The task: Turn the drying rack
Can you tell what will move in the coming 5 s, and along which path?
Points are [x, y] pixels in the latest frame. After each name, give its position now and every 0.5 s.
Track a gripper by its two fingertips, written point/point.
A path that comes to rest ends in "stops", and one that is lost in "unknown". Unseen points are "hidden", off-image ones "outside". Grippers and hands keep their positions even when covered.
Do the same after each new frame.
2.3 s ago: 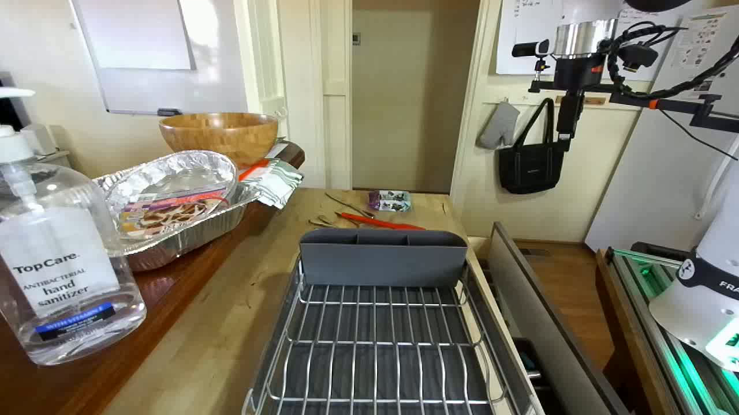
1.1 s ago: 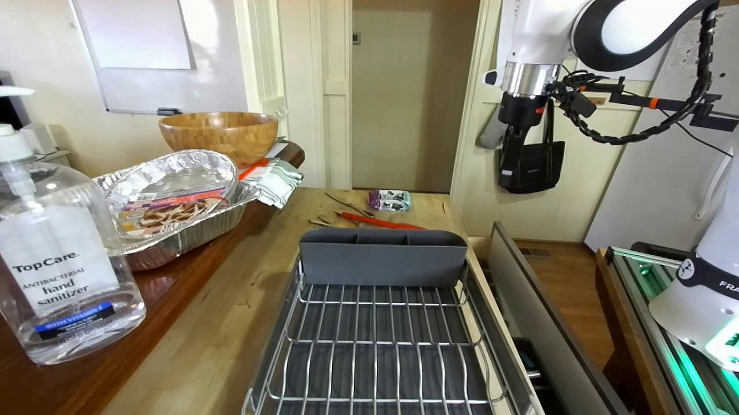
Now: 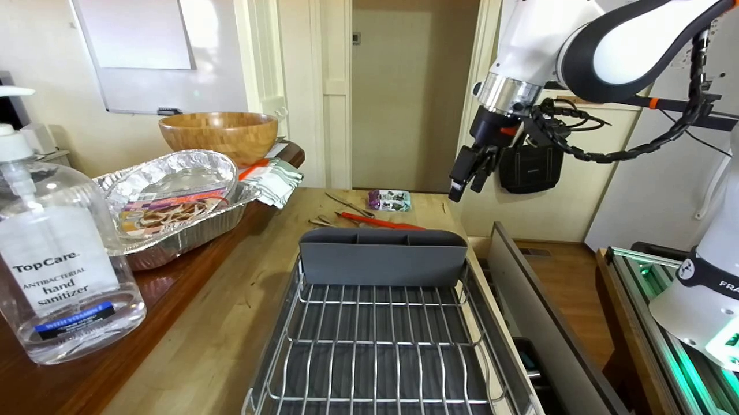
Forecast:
gripper: [474, 191]/[455, 201] [473, 217]/[450, 217] [473, 220]/[450, 219] [480, 231]/[457, 230] [485, 252]/[462, 256] [487, 266]/[466, 279] [499, 270]/[480, 289] [491, 269]/[472, 290] [477, 275]/[459, 293] [476, 281]/[469, 290] [473, 277]/[466, 284]

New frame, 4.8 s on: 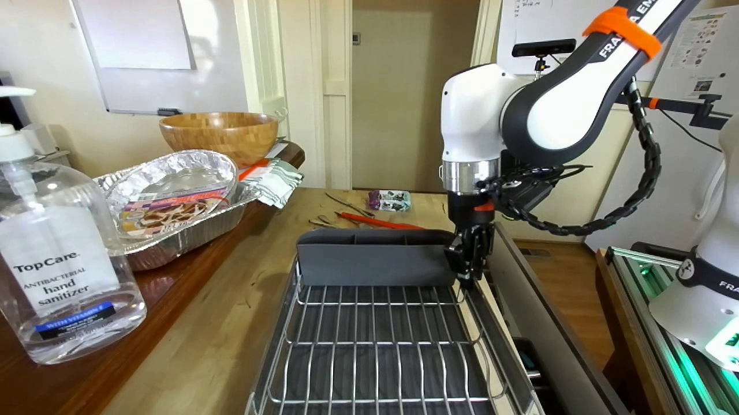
gray and steel dish drying rack: [387, 344] [400, 336] [412, 326] [410, 322] [409, 318] [408, 316] [408, 315] [407, 309] [405, 303] stops
gripper: [475, 281]/[467, 288] [469, 269]/[463, 275] [458, 254]/[454, 260] [443, 245]/[440, 251] [424, 241]/[423, 247] [424, 241]/[423, 247] [423, 241]/[423, 247] [417, 235]/[418, 240] [404, 227]/[406, 233] [388, 227]/[391, 233] [371, 226]/[376, 232]

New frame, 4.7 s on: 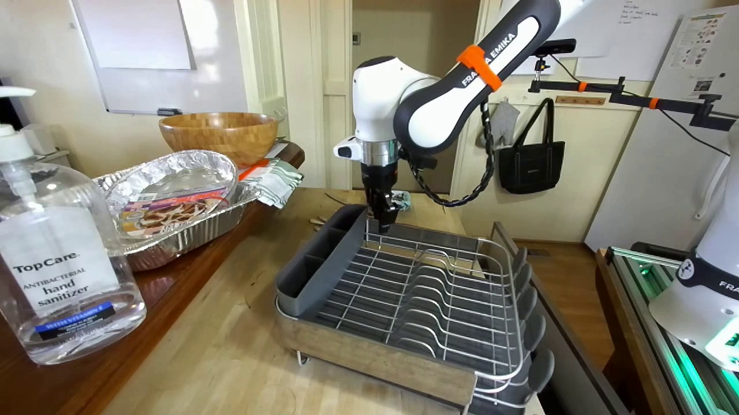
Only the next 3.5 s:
gripper: [380, 226]/[384, 232] [364, 226]/[369, 231] [350, 227]/[356, 233] [342, 225]/[353, 234] [331, 211]/[351, 231] [332, 199]/[344, 222] [336, 196]/[343, 218] [352, 188]/[356, 209]

